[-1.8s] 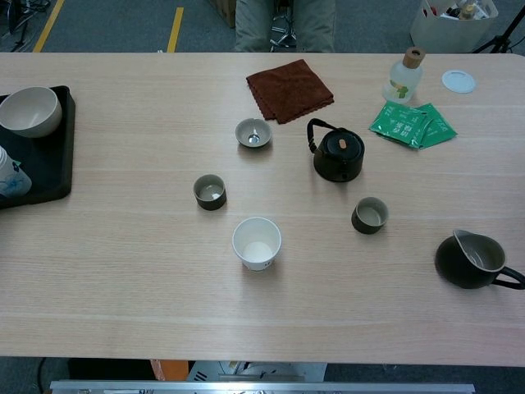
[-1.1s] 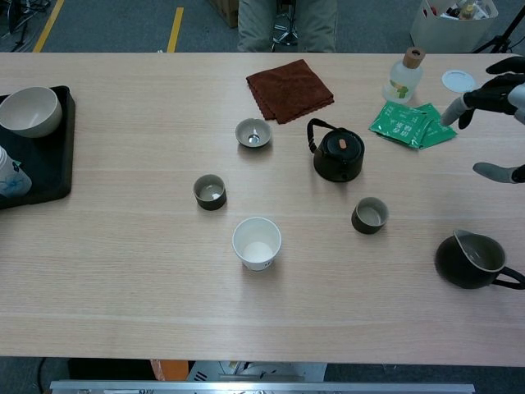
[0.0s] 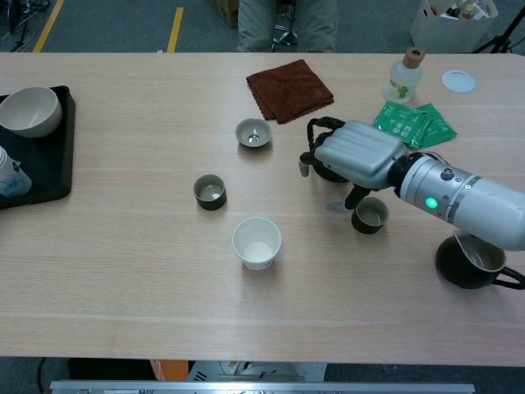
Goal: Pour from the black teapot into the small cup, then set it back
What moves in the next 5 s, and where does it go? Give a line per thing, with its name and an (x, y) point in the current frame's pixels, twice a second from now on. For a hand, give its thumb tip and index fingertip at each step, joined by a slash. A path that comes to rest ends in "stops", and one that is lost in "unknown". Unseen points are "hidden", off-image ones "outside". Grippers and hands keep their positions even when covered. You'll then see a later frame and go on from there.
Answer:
black teapot: (337, 153) (337, 151) (341, 143) (352, 135) (354, 135) (354, 135) (354, 135) (355, 137) (359, 141) (361, 144) (362, 146)
five-fingered robot hand: (328, 207)/(305, 175) (324, 211)/(302, 179) (327, 185)/(307, 154) (332, 164)/(318, 131) (322, 149)/(311, 116) (327, 116)/(330, 81) (317, 126)/(321, 89) (322, 138)/(326, 103) (329, 136)/(333, 100) (339, 144)/(344, 110) (347, 149)/(353, 120)

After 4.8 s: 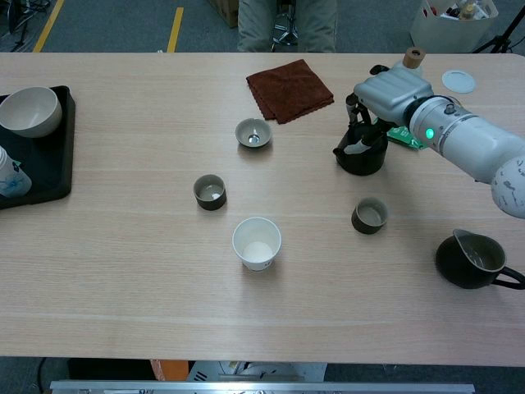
black teapot: (362, 145) (363, 146) (363, 145) (363, 144) (364, 148) (361, 139) (368, 129) (373, 125) (353, 109) (340, 107) (351, 123)
five-fingered robot hand: (345, 151)/(352, 120) (349, 147)/(355, 120) (348, 138)/(358, 117) (348, 139)/(361, 116) (348, 143)/(362, 118) (344, 144)/(363, 112) (341, 128)/(368, 98) (347, 94)/(367, 89) (326, 76)/(344, 72) (312, 76)/(329, 72) (322, 94)/(339, 89)

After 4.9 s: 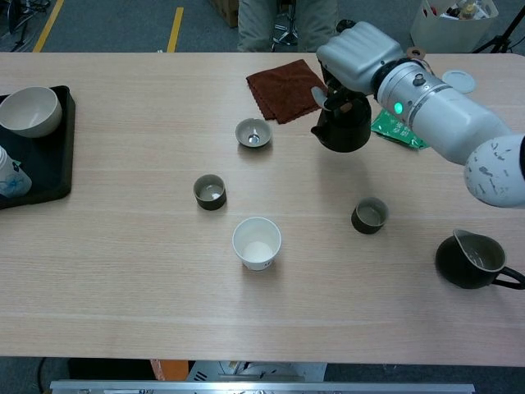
black teapot: (343, 118) (382, 141) (401, 158) (407, 167) (405, 167) (396, 163) (394, 159) (395, 159) (395, 163) (401, 168) (383, 144)
five-fingered robot hand: (314, 89)/(331, 85) (353, 114)/(370, 107) (375, 142)/(389, 132) (382, 162)/(393, 149) (381, 167)/(390, 154) (374, 171)/(382, 158) (372, 172)/(379, 158) (373, 171)/(380, 158) (374, 173)/(382, 161) (379, 167)/(390, 153) (366, 126)/(381, 116)

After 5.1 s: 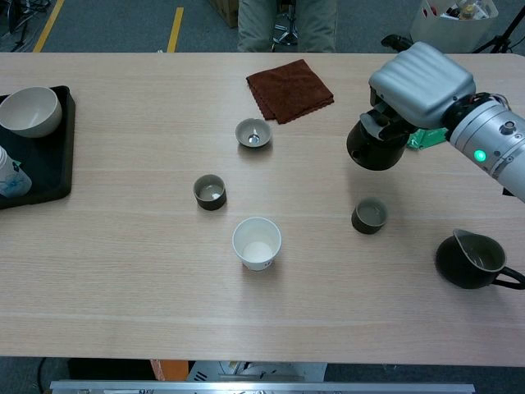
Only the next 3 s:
black teapot: (378, 138) (347, 141) (334, 149) stops
five-fingered robot hand: (363, 117)/(379, 107) (332, 121)/(346, 113) (315, 127)/(328, 121) (312, 138)/(320, 127) (333, 120)/(323, 84) (413, 89)/(387, 46) outside

